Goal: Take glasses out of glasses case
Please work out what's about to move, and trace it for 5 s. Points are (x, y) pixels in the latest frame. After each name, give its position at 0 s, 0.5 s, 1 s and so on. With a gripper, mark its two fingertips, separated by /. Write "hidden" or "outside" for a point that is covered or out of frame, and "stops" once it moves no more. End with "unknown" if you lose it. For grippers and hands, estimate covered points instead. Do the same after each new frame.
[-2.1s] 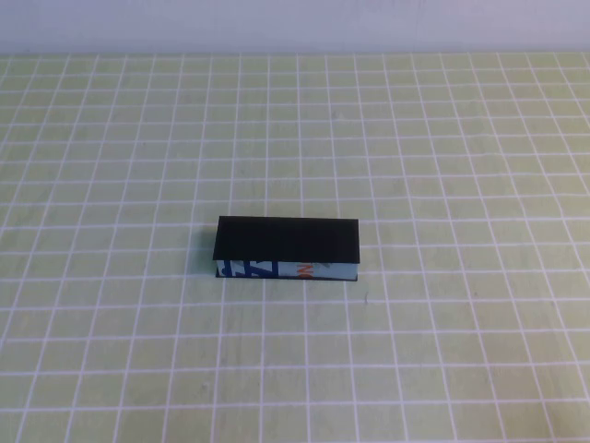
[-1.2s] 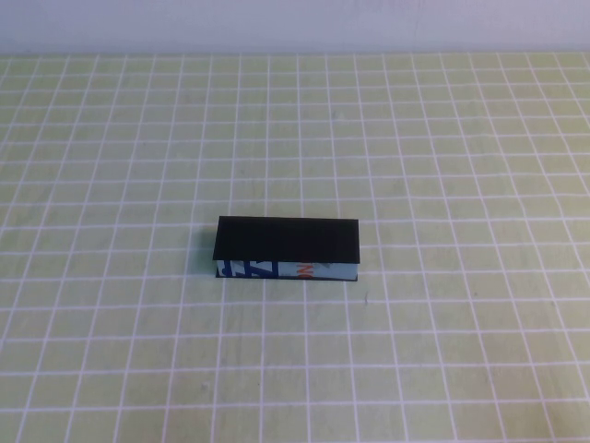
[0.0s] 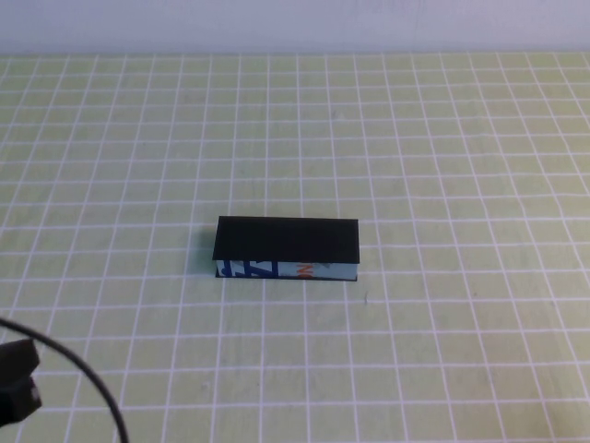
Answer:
robot's left gripper: (23, 360)/(23, 360) (117, 201)/(117, 201) (216, 174)/(216, 174) (244, 197)/(244, 197) (248, 201)/(248, 201) (243, 210)/(243, 210) (244, 211)/(244, 211) (246, 215)/(246, 215) stops
robot's right gripper: outside outside outside outside outside outside (402, 240)/(402, 240) (307, 276)/(307, 276) (309, 266)/(314, 255) (295, 270)/(299, 245) (296, 270)/(298, 245)

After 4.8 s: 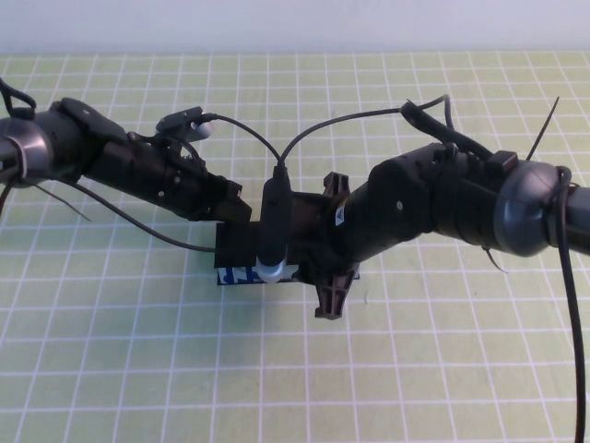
black glasses case with patterned sides: (288, 251) (288, 251) (285, 249) (285, 247) (283, 246) (282, 246) (282, 246) (282, 247) (282, 247) (283, 239) (284, 228)
robot's left gripper: (248, 218)/(248, 218) (248, 218)/(248, 218) (248, 218)/(248, 218) (249, 215)/(249, 215) (216, 141)/(216, 141) (231, 242)/(231, 242) (225, 244)/(225, 244) (228, 237)/(228, 237) stops
robot's right gripper: (298, 275)/(300, 250) (296, 271)/(298, 246) (295, 266)/(296, 243) (293, 244)/(293, 241) (290, 231)/(290, 230) (288, 222)/(288, 221) (288, 222)/(288, 221) (289, 222)/(289, 221) (272, 215)/(284, 196) (301, 254)/(301, 254) (294, 189)/(294, 188)

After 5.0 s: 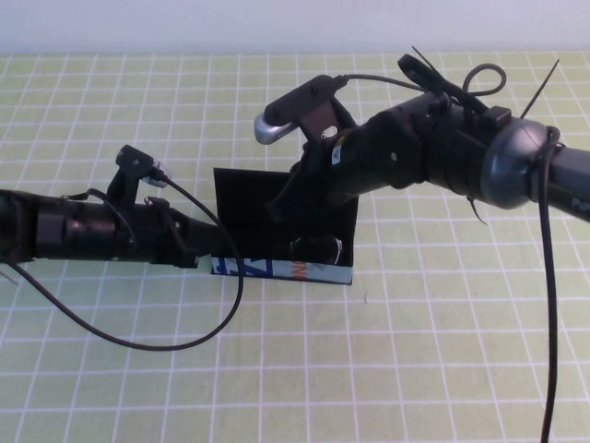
black glasses case with patterned sides: (284, 228) (284, 232) (283, 241) (284, 239) (284, 236) (285, 234) (285, 234) (285, 234) (286, 235) (289, 236) (291, 234)
black-framed glasses: (289, 249) (289, 249) (289, 249) (287, 252) (286, 256) (285, 258) (285, 258) (285, 258) (286, 256) (287, 252) (289, 237)
robot's left gripper: (229, 240)/(230, 240) (231, 242)/(231, 242) (231, 242)/(231, 242) (234, 244)/(234, 244) (242, 226)/(242, 226) (236, 170)/(236, 170) (239, 188)/(239, 188) stops
robot's right gripper: (294, 189)/(294, 188) (302, 197)/(302, 197) (305, 207)/(305, 207) (295, 205)/(295, 205) (272, 221)/(279, 212) (264, 244)/(272, 230) (276, 259)/(285, 236) (271, 260)/(280, 238) (276, 267)/(284, 245) (279, 262)/(282, 252) (277, 240)/(279, 235)

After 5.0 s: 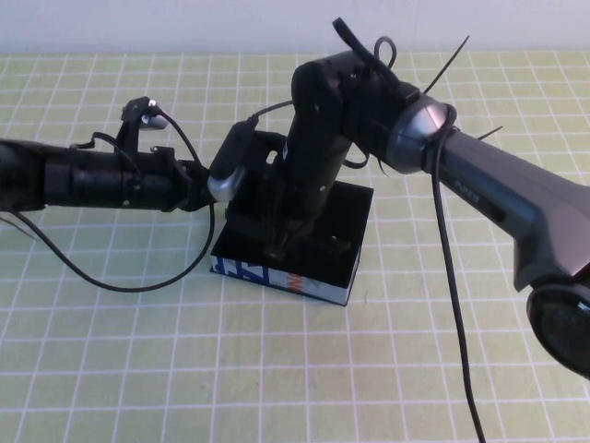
black-framed glasses: (289, 237) (309, 148) (448, 184) (437, 216) (428, 243) stops
robot's left gripper: (243, 189)/(243, 189) (206, 127)/(206, 127) (143, 128)/(143, 128) (85, 192)/(85, 192) (36, 257)/(36, 257) (31, 328)/(31, 328) (24, 373)/(24, 373) stops
robot's right gripper: (277, 240)/(279, 235) (300, 147)/(305, 143) (436, 173)/(442, 173) (419, 228)/(424, 228) (415, 240)/(439, 240) (452, 183)/(457, 183) (519, 221)/(520, 221) outside outside outside outside

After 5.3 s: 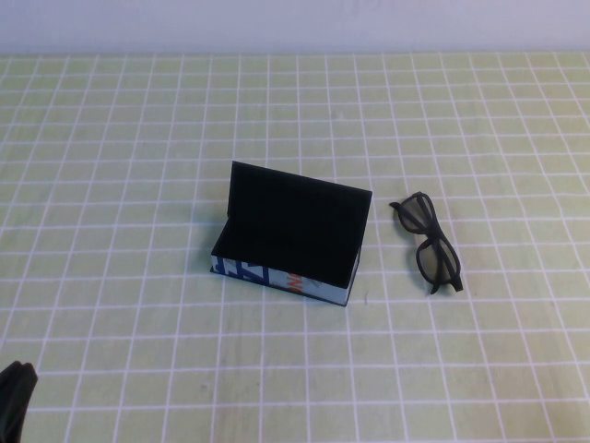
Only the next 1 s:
robot's left gripper: (27, 375)/(27, 375) (17, 374)/(17, 374) outside

